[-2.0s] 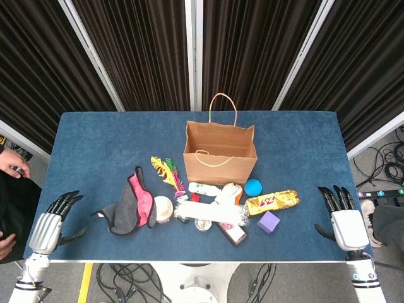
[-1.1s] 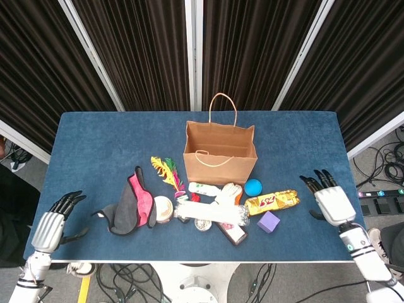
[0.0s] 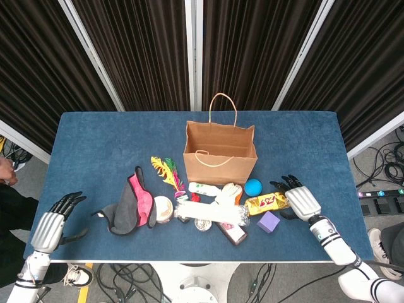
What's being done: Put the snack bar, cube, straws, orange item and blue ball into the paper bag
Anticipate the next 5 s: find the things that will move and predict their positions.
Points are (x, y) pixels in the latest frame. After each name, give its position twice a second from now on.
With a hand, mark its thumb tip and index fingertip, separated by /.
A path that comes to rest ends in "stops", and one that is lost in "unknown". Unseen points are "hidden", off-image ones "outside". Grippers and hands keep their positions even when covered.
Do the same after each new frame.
gold-wrapped snack bar: (272, 202) (272, 202) (270, 199) (270, 195) (267, 182) (255, 153) (237, 124) (222, 137) hidden hidden hidden
left robot hand: (88, 229)/(86, 197) (87, 230)/(86, 197) (88, 230)/(87, 197) (91, 229)/(89, 197) (91, 228)/(90, 195) (89, 226)/(86, 193) (86, 223)/(83, 191) (85, 223)/(81, 190) (84, 223)/(80, 190) (87, 223)/(83, 191) (89, 226)/(86, 193)
right robot hand: (280, 212)/(270, 182) (278, 209)/(271, 189) (278, 207)/(273, 188) (280, 202)/(273, 183) (279, 190)/(271, 168) (271, 161)/(263, 138) (256, 133)/(247, 109) (235, 140)/(223, 122) (232, 139)/(215, 110) (274, 155)/(269, 116) (287, 208)/(288, 166)

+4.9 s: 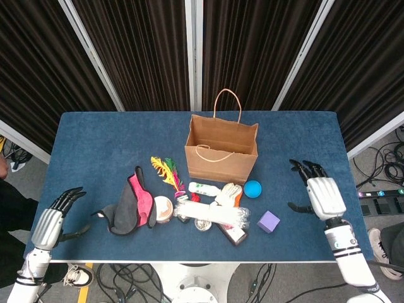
purple cube: (268, 222) (268, 222) (268, 222) (268, 222) (268, 222) (269, 220) (270, 207) (270, 151) (231, 131) hidden hidden
left robot hand: (90, 225)/(86, 193) (89, 226)/(85, 193) (87, 227)/(83, 194) (84, 227)/(80, 194) (83, 227)/(78, 194) (83, 227)/(79, 194) (85, 227)/(82, 194) (86, 225)/(82, 191) (81, 222)/(77, 189) stops
right robot hand: (288, 203)/(290, 160) (282, 228)/(282, 188) (274, 234)/(274, 197) (268, 235)/(269, 199) (264, 232)/(264, 200) (266, 227)/(265, 204) (266, 217)/(266, 193) (266, 165)/(268, 136) (226, 142)/(228, 115) (218, 144)/(220, 103) (220, 166)/(221, 116)

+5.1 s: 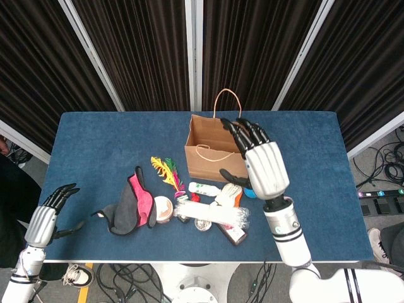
bundle of clear straws: (211, 213) (211, 213) (211, 213) (211, 213) (211, 211) (206, 198) (198, 163) (215, 116) (222, 112) (223, 124) (217, 136)
right robot hand: (220, 170)/(221, 119) (231, 220)/(221, 180) (209, 223)/(197, 184) (200, 223)/(189, 188) (198, 219)/(192, 196) (193, 208)/(185, 181) (184, 172)/(181, 142) (206, 118)/(219, 93) (212, 113)/(230, 89) (212, 121)/(226, 97) (207, 130)/(213, 104)

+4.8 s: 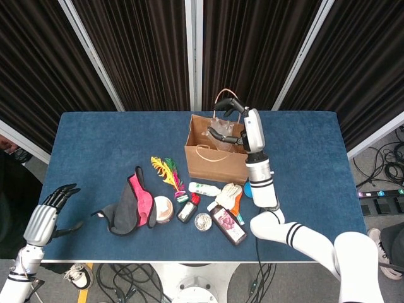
bundle of clear straws: (222, 136) (210, 135) stops
orange and white packet: (230, 198) (230, 198) (230, 198) (230, 198) (230, 198) (230, 198) (230, 198) (231, 198) (230, 198) (220, 193) (210, 172)
right robot hand: (209, 128)/(214, 106) (205, 133)/(211, 100) (228, 166)/(225, 135) (255, 214)/(242, 190) (235, 213)/(221, 198) (226, 205)/(213, 193) (225, 203)/(216, 193) (223, 203)/(219, 195) (221, 204)/(218, 195) (214, 208)/(207, 199) (210, 191)/(202, 179)

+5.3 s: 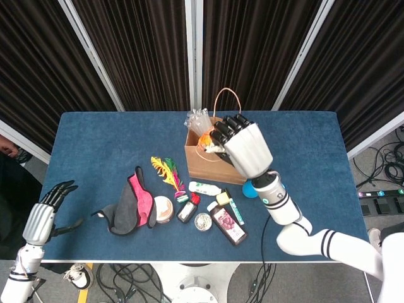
orange and white packet: (212, 141) (217, 133) (220, 132) (226, 140) (235, 149) (244, 153) stops
right robot hand: (214, 151)/(211, 134) (217, 140)/(215, 118) (220, 136)/(214, 103) (225, 129)/(219, 99) (229, 130)/(227, 97) (243, 143)/(246, 106) (272, 190)/(280, 156) (262, 201)/(273, 170) (255, 201)/(264, 169) (250, 200)/(257, 171) (250, 199)/(256, 173)

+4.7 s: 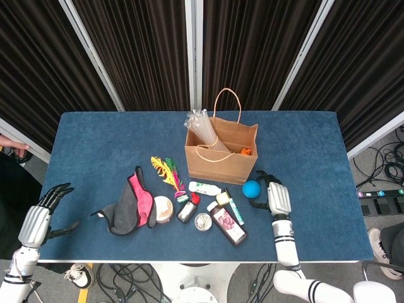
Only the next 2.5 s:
blue ball: (251, 189) (252, 189) (258, 185) (277, 168) (254, 140) (234, 145)
right robot hand: (249, 200)/(256, 171) (250, 199)/(255, 175) (255, 196)/(260, 174) (273, 181)/(281, 157) (251, 153)/(257, 127) (236, 145)/(246, 109)

